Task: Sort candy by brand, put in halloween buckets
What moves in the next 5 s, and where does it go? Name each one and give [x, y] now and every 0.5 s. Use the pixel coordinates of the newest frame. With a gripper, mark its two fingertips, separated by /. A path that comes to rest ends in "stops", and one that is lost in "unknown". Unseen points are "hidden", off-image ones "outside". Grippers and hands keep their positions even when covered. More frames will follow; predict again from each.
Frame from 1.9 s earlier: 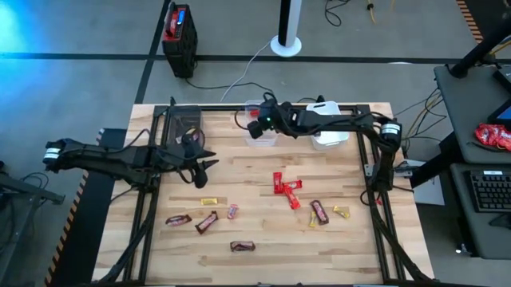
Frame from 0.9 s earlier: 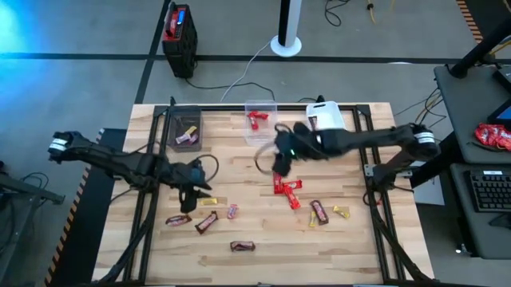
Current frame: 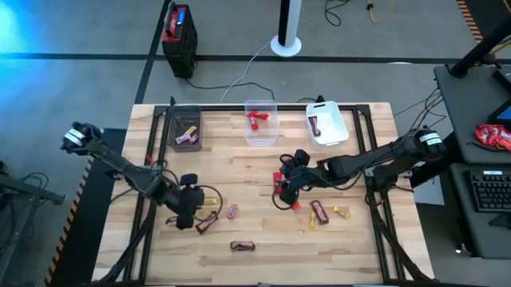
yellow candy packet: [209, 201] [209, 201] [209, 201] [208, 201] hidden [190, 132] hidden hidden hidden [191, 132] [191, 132]
robot's left gripper: [202, 202]/[202, 208] [206, 202]/[206, 207] [208, 201]/[208, 205] [208, 200]/[208, 200] [191, 136]/[191, 136] [183, 132]/[183, 132] [183, 129]/[186, 131] [185, 128]/[191, 132] [210, 141]/[212, 147] [209, 146]/[212, 152] [211, 147]/[213, 153]
robot's right gripper: [275, 181]/[279, 171] [274, 181]/[277, 171] [272, 181]/[276, 170] [272, 180]/[276, 170] [269, 179]/[273, 169] [269, 179]/[273, 168] [269, 179]/[273, 168] [271, 179]/[275, 170] [294, 196]/[302, 190] [333, 211]/[341, 203] [332, 209]/[341, 205]

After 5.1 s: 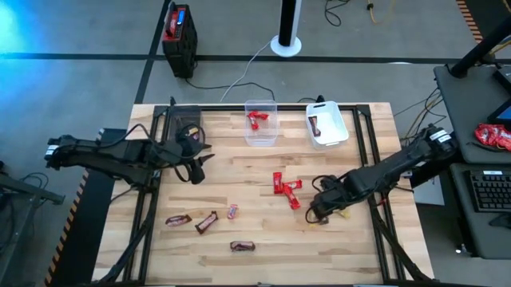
brown Snickers bar: [319, 212] [319, 212] [319, 212] [318, 209] [315, 172] [325, 129] [325, 121] stops
robot's left gripper: [212, 147]/[214, 154] [214, 146]/[216, 153] [214, 147]/[217, 153] [216, 148]/[218, 155] [218, 148]/[221, 155] [218, 148]/[221, 155] [221, 155]/[223, 162] [224, 173]/[225, 180] [223, 199]/[224, 206] [228, 202]/[231, 208] [236, 206]/[239, 212]
robot's right gripper: [326, 212]/[335, 208] [312, 211]/[323, 204] [310, 209]/[318, 204] [313, 205]/[315, 204] [310, 167]/[312, 166] [321, 114]/[323, 114] [321, 115]/[327, 112] [312, 118]/[321, 114] [294, 139]/[303, 133] [291, 154]/[299, 148] [288, 157]/[297, 151]

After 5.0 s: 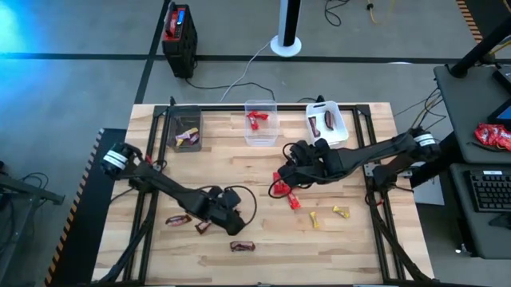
robot's left gripper: [236, 206]/[239, 212] [232, 205]/[237, 211] [230, 205]/[236, 211] [233, 209]/[233, 210] [217, 173]/[218, 174] [189, 122]/[190, 123] [182, 114]/[187, 117] [192, 121]/[199, 125] [215, 148]/[220, 155] [223, 161]/[227, 168] [225, 164]/[229, 171]

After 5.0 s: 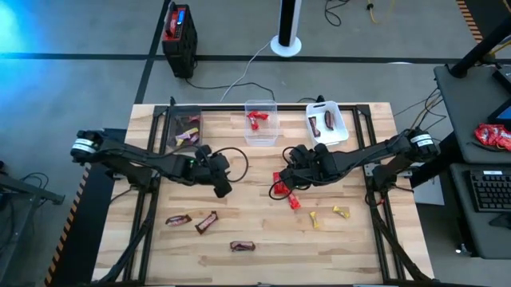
red KitKat bar: [292, 185] hidden hidden hidden hidden hidden [292, 185] [291, 185] [291, 184] [290, 183] [284, 171]
robot's right gripper: [290, 162]/[298, 156] [290, 172]/[298, 165] [291, 186]/[297, 179] [290, 187]/[296, 179] [292, 187]/[296, 178] [300, 192]/[301, 182] [294, 186]/[294, 177] [291, 189]/[291, 179] [296, 193]/[296, 184] [295, 188]/[295, 185] [293, 183]/[293, 181]

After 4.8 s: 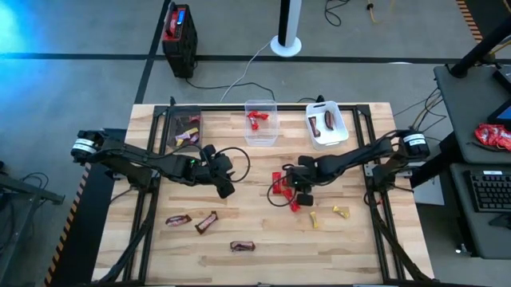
red KitKat bar: [290, 182] [275, 155] [263, 116] [263, 119] [264, 124] [265, 128] stops
brown Snickers bar: [207, 222] [207, 222] [207, 222] [207, 222] [207, 222] [207, 222] [207, 222] [207, 223] [206, 223] [207, 220] [216, 209]
robot's left gripper: [230, 164]/[234, 171] [230, 162]/[234, 170] [228, 177]/[230, 185] [227, 186]/[229, 195] [226, 188]/[228, 197] [222, 194]/[224, 203] [211, 213]/[213, 222] [210, 210]/[213, 222] [205, 213]/[209, 225] [208, 215]/[209, 218] [220, 199]/[220, 199]
robot's right gripper: [295, 187]/[295, 184] [279, 159]/[280, 157] [266, 122]/[268, 120] [267, 127]/[269, 125] [268, 126]/[269, 124] [262, 129]/[267, 123] [265, 143]/[270, 136] [264, 156]/[269, 147] [266, 156]/[271, 148] [266, 156]/[271, 148] [249, 184]/[250, 174]

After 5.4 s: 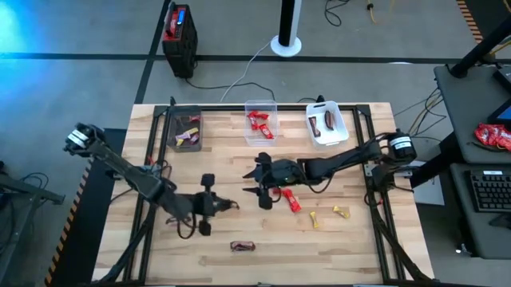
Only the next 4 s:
brown Snickers bar: [228, 205] [231, 193] [233, 184] [235, 185] [239, 178] hidden [326, 134] stops
robot's left gripper: [233, 204]/[233, 204] [233, 186]/[233, 186] [238, 182]/[238, 182] [239, 184]/[239, 184] [237, 181]/[238, 187] [235, 178]/[238, 190] [235, 177]/[238, 189] [228, 179]/[229, 191] [215, 175]/[216, 187]
robot's right gripper: [242, 189]/[242, 179] [238, 188]/[239, 177] [236, 187]/[236, 176] [236, 185]/[236, 179] [237, 182]/[237, 181] [303, 121]/[303, 121] [324, 115]/[325, 114] [307, 132]/[315, 129] [298, 207]/[303, 202]

